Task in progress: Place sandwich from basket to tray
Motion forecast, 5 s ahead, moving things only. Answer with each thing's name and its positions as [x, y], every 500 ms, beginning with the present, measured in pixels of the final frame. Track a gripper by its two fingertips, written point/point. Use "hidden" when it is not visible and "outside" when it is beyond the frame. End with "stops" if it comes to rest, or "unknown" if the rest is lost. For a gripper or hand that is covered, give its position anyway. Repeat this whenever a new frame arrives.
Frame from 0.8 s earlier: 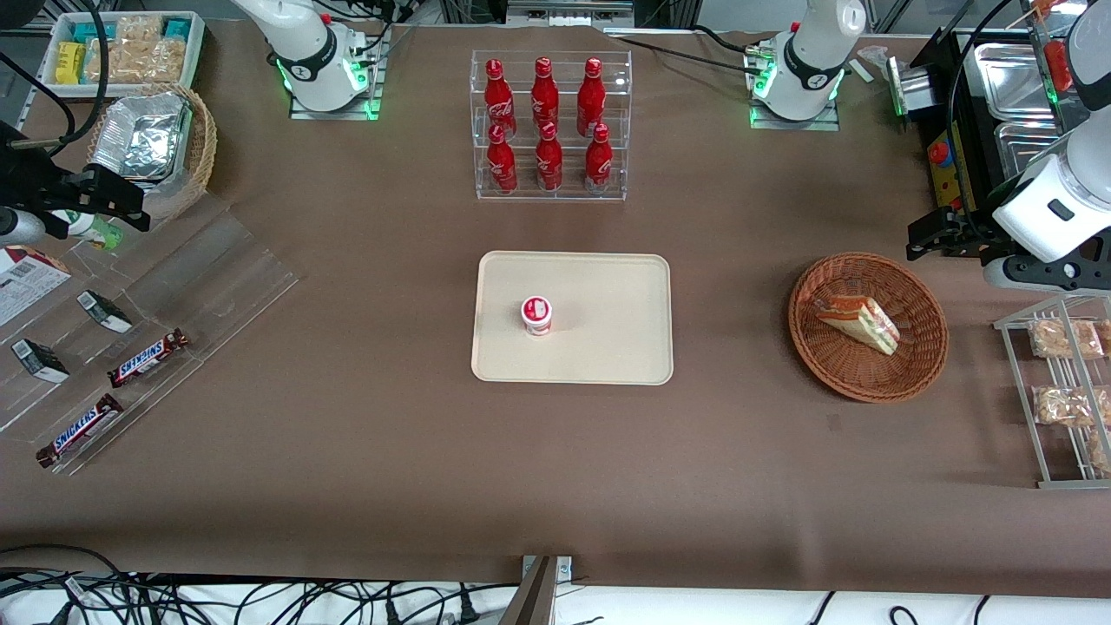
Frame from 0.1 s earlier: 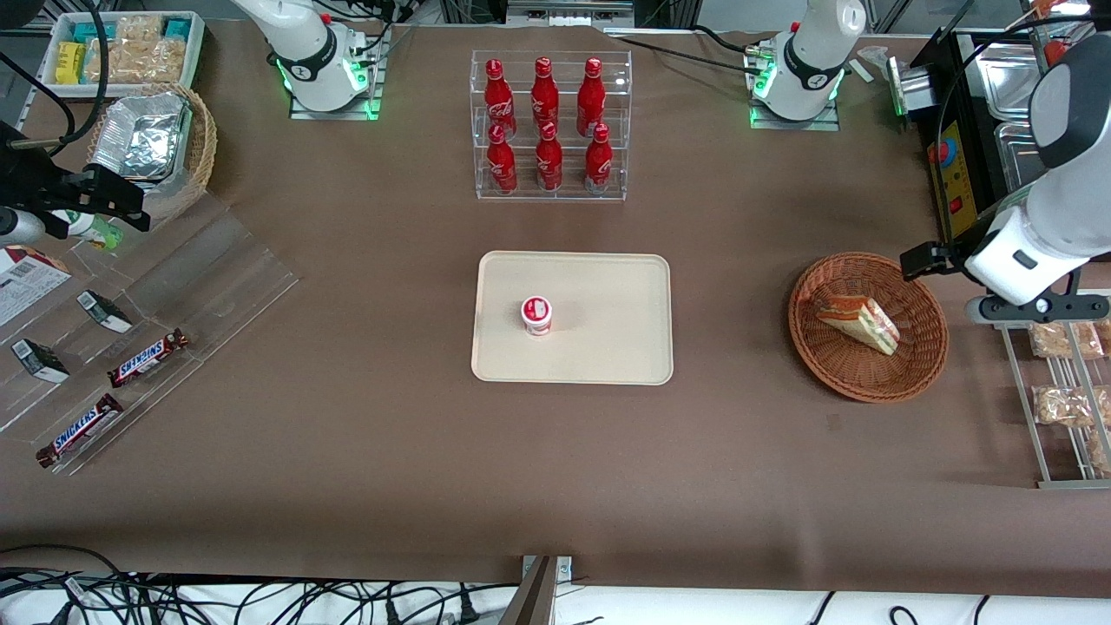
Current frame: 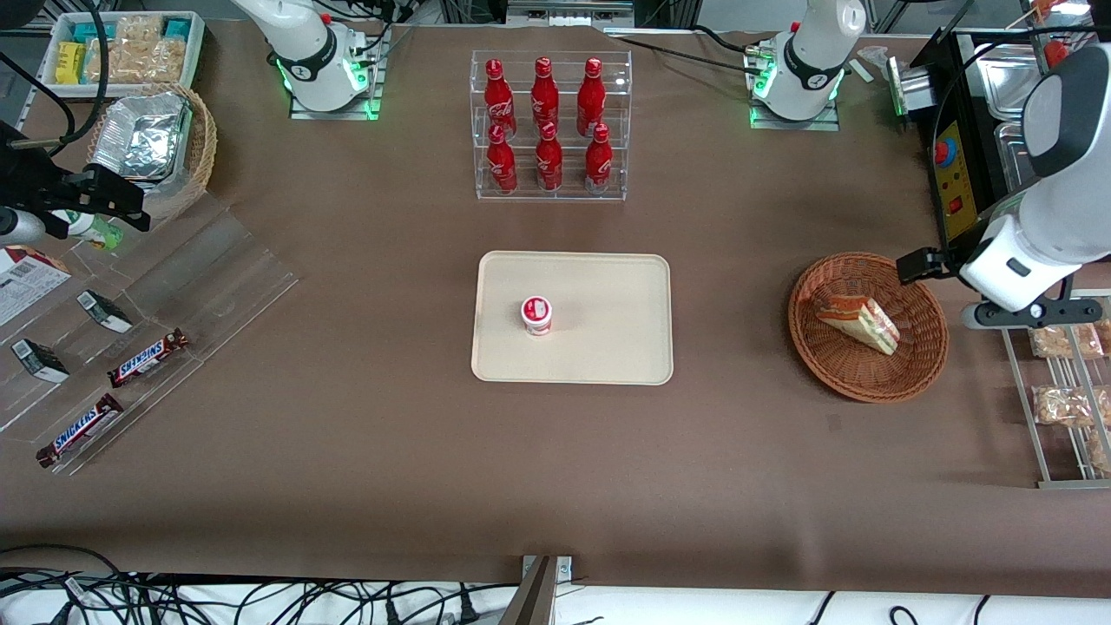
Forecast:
wrapped triangular sandwich: [861, 321] [861, 321] [861, 321] [861, 321] [861, 321] [861, 321] [861, 321] [864, 322] [866, 323] [824, 319] [739, 306]
gripper: [904, 278]/[970, 274] [887, 311]/[941, 294] [870, 328]/[911, 299] [871, 334]/[902, 301] [855, 334]/[880, 300] [847, 336]/[871, 302] [843, 336]/[863, 308] [850, 327]/[857, 317] [859, 315]/[867, 309] [815, 306]/[824, 304] [727, 284]/[737, 284]

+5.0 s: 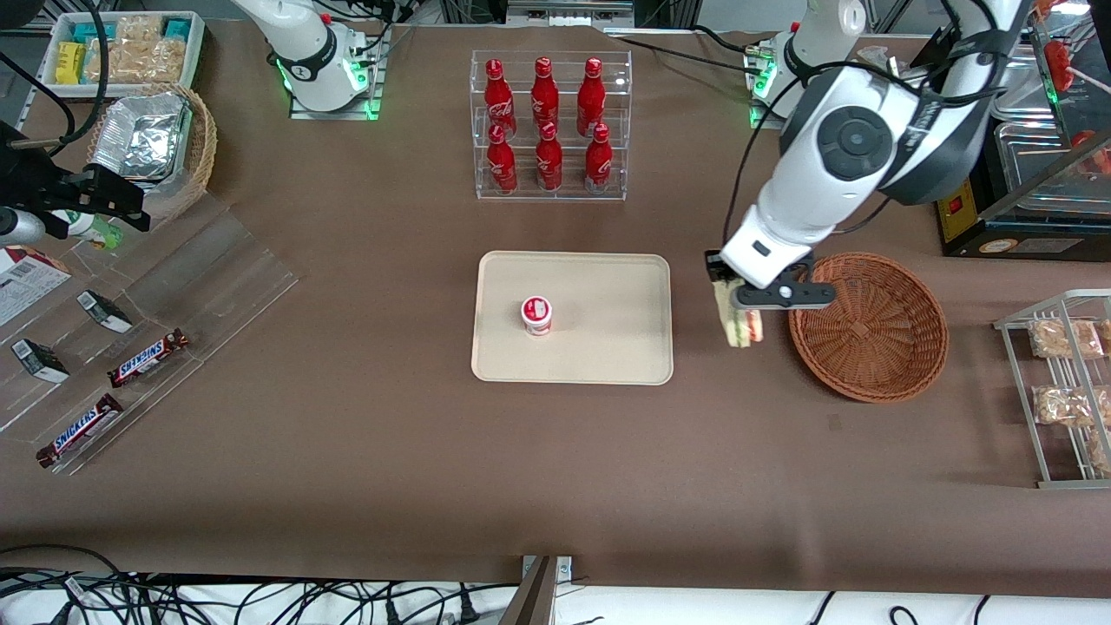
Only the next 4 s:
wrapped triangular sandwich: [738, 306] [701, 307] [664, 309] [633, 311] stops
gripper: [726, 284]/[736, 284] [657, 279]/[666, 280] [634, 288]/[643, 289] [628, 298]/[636, 299] [613, 297]/[640, 301] [624, 314]/[675, 316] [688, 330]/[743, 319] [735, 328]/[793, 312] [776, 307]/[837, 295]

